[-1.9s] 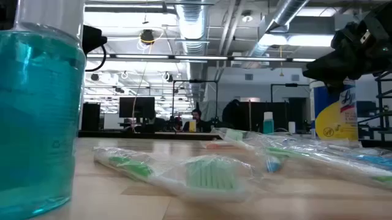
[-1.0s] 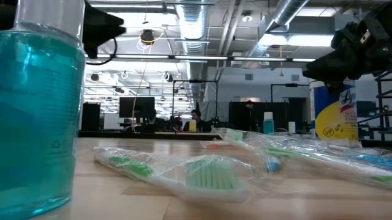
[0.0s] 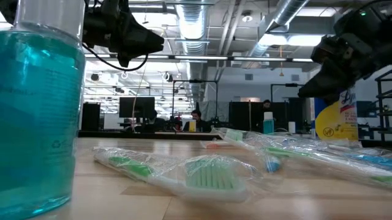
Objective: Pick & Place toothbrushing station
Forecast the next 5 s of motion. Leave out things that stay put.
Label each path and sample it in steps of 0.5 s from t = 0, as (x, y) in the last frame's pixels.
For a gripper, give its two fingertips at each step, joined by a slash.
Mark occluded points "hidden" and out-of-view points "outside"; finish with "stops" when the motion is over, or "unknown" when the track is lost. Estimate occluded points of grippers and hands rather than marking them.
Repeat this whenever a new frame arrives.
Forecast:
blue toothbrush in plastic wrapper: (308, 143) (308, 143) (308, 143) (308, 143) (308, 143) (303, 141) (292, 127) (294, 88) (306, 49) (332, 28) (356, 20)
robot's right gripper: (298, 99)/(297, 101) (287, 120)/(287, 122) (279, 131)/(278, 134) (278, 140)/(278, 142) (280, 142)/(280, 142) (279, 140)/(279, 140) (269, 122)/(269, 122) (271, 73)/(271, 73) (290, 29)/(290, 29) (318, 8)/(318, 8) outside

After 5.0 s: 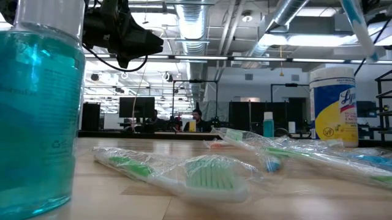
blue toothbrush in plastic wrapper: (356, 20) (387, 15) hidden hidden hidden hidden hidden hidden hidden hidden hidden

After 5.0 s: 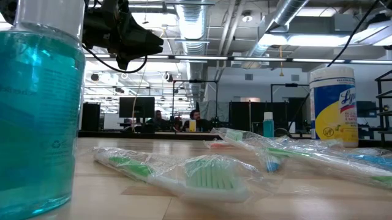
robot's left gripper: (164, 49)/(164, 43) (164, 50)/(164, 44) (163, 50)/(164, 44) (163, 50)/(164, 44) (164, 50)/(164, 44) (164, 49)/(164, 43) (185, 54)/(187, 49) (216, 93)/(219, 89) (223, 116)/(226, 115) (215, 137)/(219, 136) (215, 140)/(219, 139)

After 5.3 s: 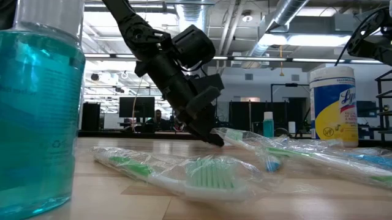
orange toothbrush in plastic wrapper: (251, 144) (254, 141) (254, 122) (256, 86) (269, 28) (271, 3) (265, 2) hidden hidden hidden hidden
robot's left gripper: (216, 147)/(221, 146) (218, 145)/(219, 145) (220, 134)/(220, 134) (227, 83)/(227, 83) (245, 28)/(245, 28) (251, 9)/(251, 9) outside outside outside outside outside
robot's right gripper: outside outside outside outside outside (362, 21)/(358, 26) outside/(345, 7) outside outside outside outside

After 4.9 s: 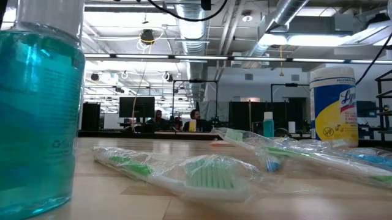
orange toothbrush in plastic wrapper: hidden hidden hidden hidden hidden (357, 7) (386, 15) hidden hidden hidden hidden

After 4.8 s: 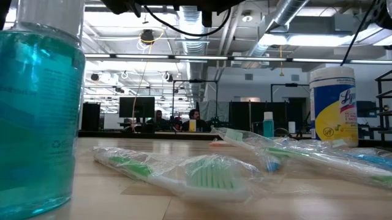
robot's left gripper: outside outside outside outside outside outside outside outside (250, 33)/(252, 31) (231, 74)/(232, 72) (232, 84)/(235, 82)
robot's right gripper: outside outside outside outside outside outside outside outside outside outside/(376, 14) (384, 4)/(371, 18)

